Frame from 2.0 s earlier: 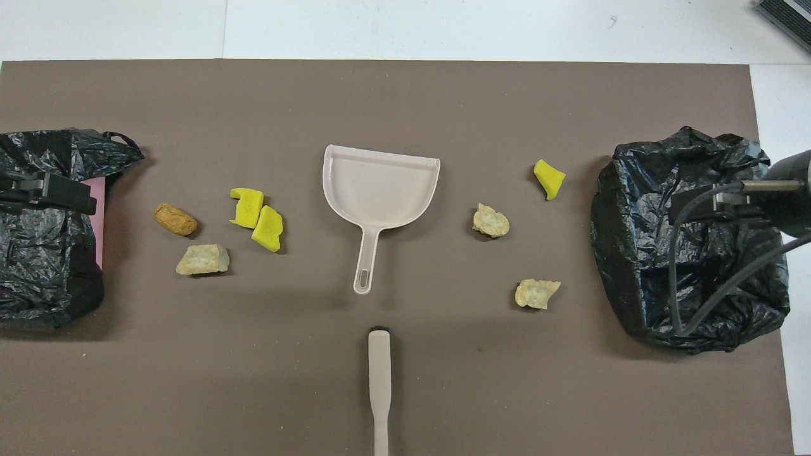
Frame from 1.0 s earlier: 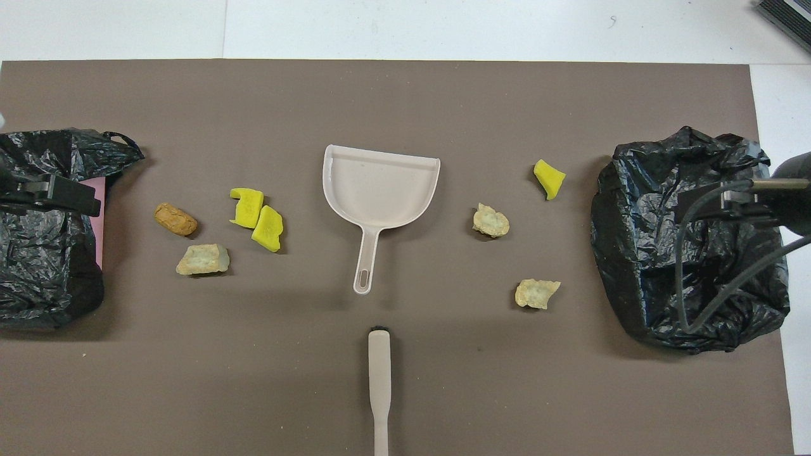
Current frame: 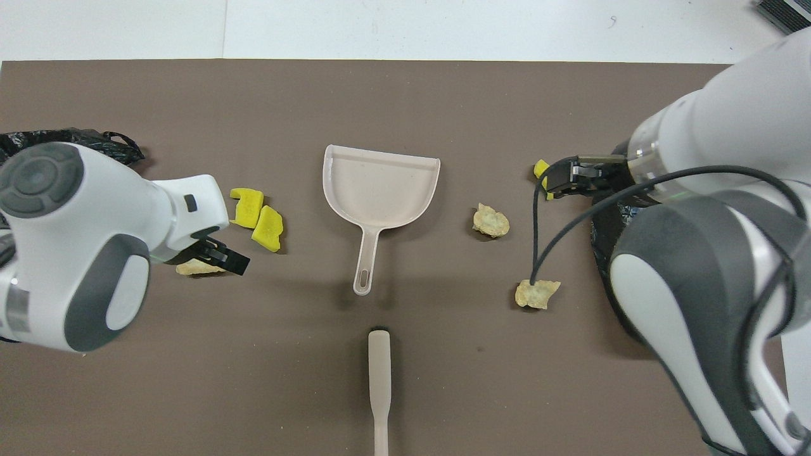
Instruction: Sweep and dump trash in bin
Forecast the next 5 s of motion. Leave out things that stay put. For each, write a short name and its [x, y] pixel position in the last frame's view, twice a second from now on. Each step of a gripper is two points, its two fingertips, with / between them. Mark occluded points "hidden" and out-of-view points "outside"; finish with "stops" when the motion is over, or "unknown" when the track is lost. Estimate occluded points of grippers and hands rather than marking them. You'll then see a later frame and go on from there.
beige dustpan: [379, 203] [379, 203] [379, 203] [379, 203] [379, 203] [379, 203] [379, 203] [377, 199] [380, 182] [387, 172] [394, 173]
beige hand brush: [380, 404] [380, 404] [380, 404] [380, 404] [380, 404] [380, 404] [380, 404] [324, 382] [275, 353] [222, 321] [158, 284]
robot's left gripper: [248, 270]/[202, 248] [291, 340]/[247, 316] [359, 384]/[313, 366] [402, 427]/[355, 414] [402, 435]/[364, 427] [396, 433]/[371, 428] [388, 433]/[374, 430] [339, 408]/[325, 409] [282, 366]/[268, 371] [208, 325]/[194, 329] [145, 281]/[131, 284]
robot's right gripper: [607, 194]/[544, 189] [498, 201]/[441, 195] [420, 222]/[369, 220] [395, 230]/[350, 230] [390, 258]/[352, 259] [387, 263]/[352, 262] [377, 268]/[355, 266] [375, 266]/[359, 265] [409, 250]/[391, 254] [460, 219]/[448, 231] [484, 206]/[479, 222]

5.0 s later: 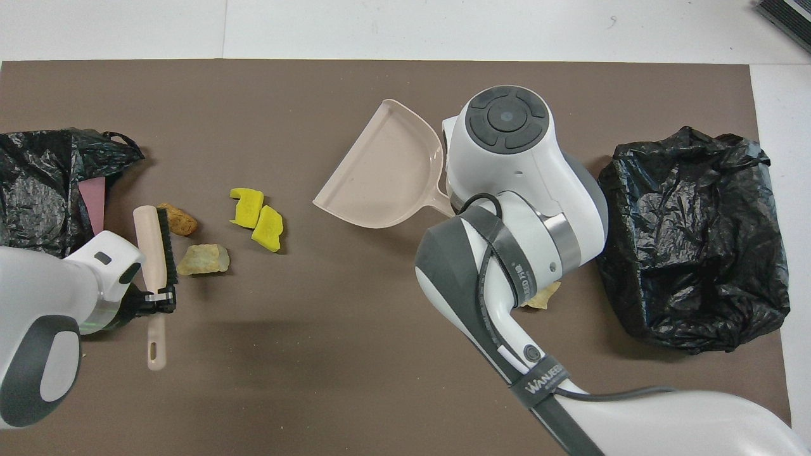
beige dustpan: [394, 174] [390, 213] [388, 224] [387, 227] [387, 228] [387, 228] [387, 228] [387, 228] [387, 228] [387, 227] [392, 218]
beige hand brush: [155, 282] [187, 255] [244, 257] [298, 258] [322, 258] [323, 262] [279, 314] [283, 303] [313, 274] [339, 280] [325, 288]
notched yellow sponge piece: [246, 206] [246, 206] [274, 200] [336, 196] [363, 190] [371, 189] [371, 189] [371, 189] [372, 189] [374, 188] [380, 181]
yellow and green sponge piece: [267, 228] [267, 228] [300, 228] [361, 224] [387, 225] [394, 225] [394, 225] [394, 225] [398, 224] [407, 217] [408, 202]
brown nugget: [176, 219] [210, 224] [265, 231] [323, 231] [350, 229] [360, 228] [360, 228] [360, 228] [369, 230] [394, 235] [397, 225]
large pale bread chunk: [203, 260] [218, 262] [268, 280] hidden hidden hidden hidden [293, 257] [337, 234] [371, 235] [373, 230]
robot's left gripper: [144, 279]/[130, 282] [196, 273]/[183, 276] [256, 276]/[243, 279] [308, 277]/[295, 278] [340, 277]/[327, 277] [303, 307]/[289, 311] [283, 346]/[269, 353] [301, 315]/[289, 320] [322, 289]/[310, 290] [358, 302]/[345, 302] [330, 307]/[316, 309]
robot's right gripper: [484, 206]/[479, 222] [472, 219]/[469, 235] [464, 224]/[462, 240] [461, 226]/[459, 242] [461, 226]/[459, 242] [461, 226]/[459, 242] [461, 226]/[459, 242] [461, 226]/[459, 241] [461, 226]/[459, 241] [461, 225]/[460, 241] [468, 216]/[466, 232]

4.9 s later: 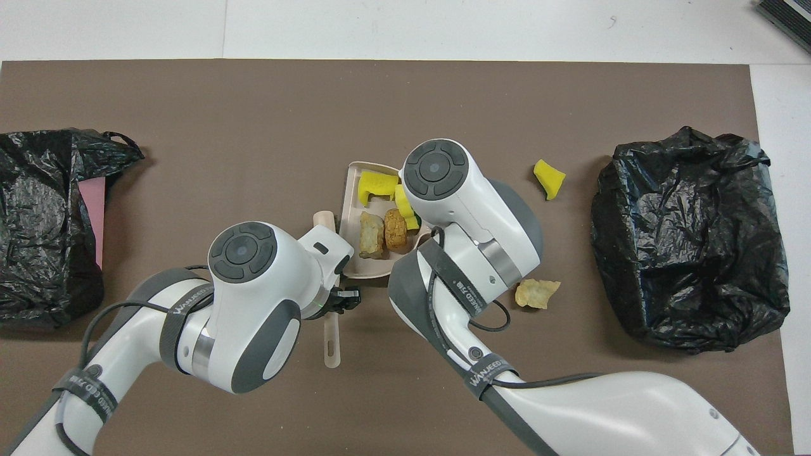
beige dustpan: [389, 223] [400, 203] [403, 196] [457, 159] [569, 151] [671, 184] [729, 216] [754, 231] [761, 223] [727, 206] [687, 170]
beige hand brush: [328, 286] [317, 295] [337, 328] [350, 349] [354, 356] stops
notched yellow sponge piece: [378, 186] [388, 165] [390, 157] [452, 118] [560, 111] [654, 149] [698, 186] [688, 210] [690, 215] [692, 215] hidden
yellow and green sponge piece: [405, 206] [417, 188] [420, 181] [485, 148] [602, 140] [704, 171] [744, 207] [723, 236] [700, 261] [696, 268] hidden
brown nugget: [395, 229] [404, 211] [406, 204] [464, 171] [577, 166] [680, 198] [720, 229] [694, 254] [698, 285] hidden hidden
large pale bread chunk: [371, 234] [377, 216] [380, 209] [435, 174] [544, 169] [645, 203] [688, 241] [669, 282] [663, 289] stops
robot's left gripper: [337, 306]/[324, 308] [334, 320]/[320, 323] [355, 364]/[341, 366] [362, 373]/[349, 375] [365, 373]/[350, 375] [377, 351]/[329, 362] [342, 294]/[291, 307] [298, 245]/[246, 257] [212, 223]/[158, 226] [128, 212]/[67, 210] [94, 221]/[25, 219]
robot's right gripper: [464, 221]/[462, 237] [476, 205]/[473, 221] [490, 194]/[487, 211] [547, 172]/[542, 189] [687, 172]/[681, 191] [806, 200]/[803, 219] outside outside outside outside outside

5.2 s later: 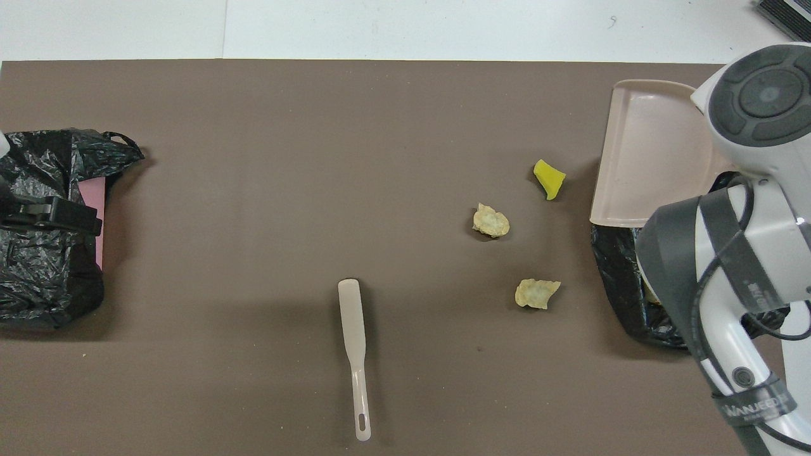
beige dustpan: [674, 157] [591, 112] [540, 89] [421, 103] [364, 137] [354, 159] [356, 168] stops
robot's left gripper: [91, 228]/[21, 226] [88, 231]/[17, 229] [96, 231]/[25, 228] [90, 231]/[19, 229] [88, 231]/[17, 229] [88, 231]/[17, 229] [88, 231]/[17, 229] [88, 231]/[17, 229] [88, 231]/[17, 229] [93, 229]/[22, 227] [170, 218]/[105, 210]
robot's right gripper: [787, 152]/[780, 175] [679, 175]/[662, 191] [543, 170]/[524, 177] [429, 179]/[411, 180] [366, 208]/[350, 208] [356, 228]/[340, 229] [360, 233]/[345, 233] [380, 218]/[342, 217] [437, 164]/[383, 155] [575, 137]/[514, 128] [677, 175]/[607, 162]

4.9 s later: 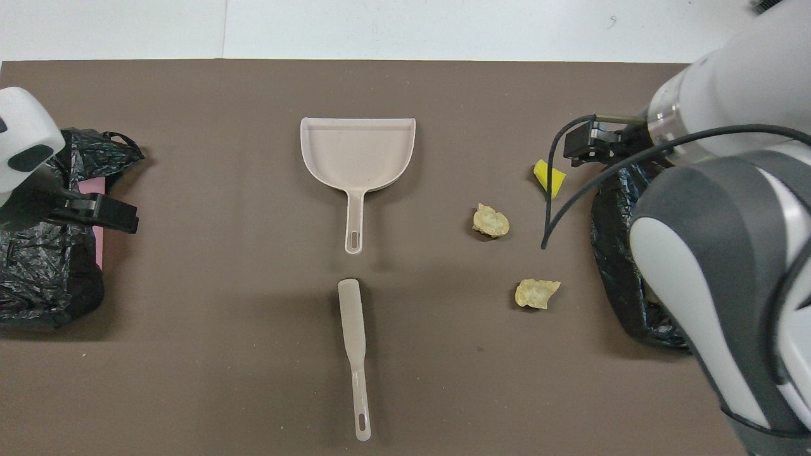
beige dustpan: [357, 170] [357, 170] [357, 170] [357, 170] [357, 170] [359, 169] [359, 166] [308, 148] [244, 135] [213, 151] [221, 171]
robot's left gripper: [144, 220]/[77, 213] [255, 220]/[198, 215] [331, 214]/[281, 214] [362, 229]/[312, 228] [373, 227]/[326, 228] [375, 217]/[349, 216] [364, 215]/[348, 215] [289, 191]/[272, 186] [199, 181]/[184, 172] [157, 198]/[145, 187] [152, 209]/[144, 195]
robot's right gripper: [660, 173]/[591, 162] [707, 191]/[633, 175] [719, 215]/[644, 198] [729, 210]/[655, 198] [727, 210]/[653, 198] [728, 210]/[655, 198] [740, 212]/[665, 200] [669, 231]/[596, 229] [490, 307]/[431, 311] [419, 355]/[370, 359] [385, 383]/[343, 388]

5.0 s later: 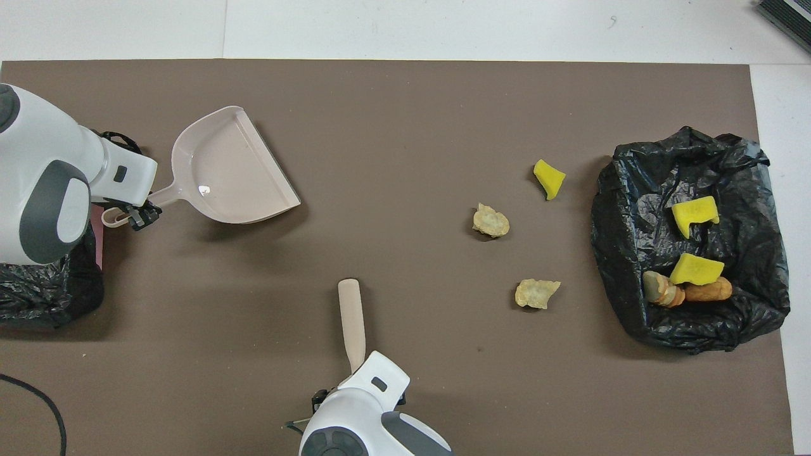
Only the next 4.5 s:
beige dustpan: [222, 172] [223, 180] [240, 197] [282, 215] [327, 222] [368, 241] [376, 255] [379, 256] stops
beige hand brush: [355, 356] [355, 356] [364, 355] [428, 341] [508, 338] [543, 346] [539, 311] [515, 281] [463, 292] [433, 304]
small rounded pastry piece: [490, 222] [490, 222] [490, 222] [490, 222] [490, 222] [490, 222] [490, 222] [478, 218] [444, 217] [429, 219]
small oblong pastry piece: [537, 294] [537, 294] [537, 294] [537, 294] [537, 294] [536, 287] [527, 269] [498, 253] [442, 268] [400, 285]
robot's left gripper: [151, 209]/[143, 195] [150, 213]/[145, 197] [164, 214]/[163, 198] [219, 227]/[219, 211] [263, 231]/[262, 215] [307, 255]/[307, 239] [304, 268]/[302, 253] [313, 280]/[309, 265] [319, 285]/[314, 270] [321, 286]/[316, 271]
robot's right gripper: [384, 383]/[343, 389] [375, 390]/[351, 393] [373, 390]/[360, 391] [438, 373]/[425, 370] [513, 380]/[499, 375] [541, 388]/[527, 382] [540, 342]/[526, 339] [526, 305]/[513, 304] [456, 336]/[442, 339] [453, 333]/[439, 336]

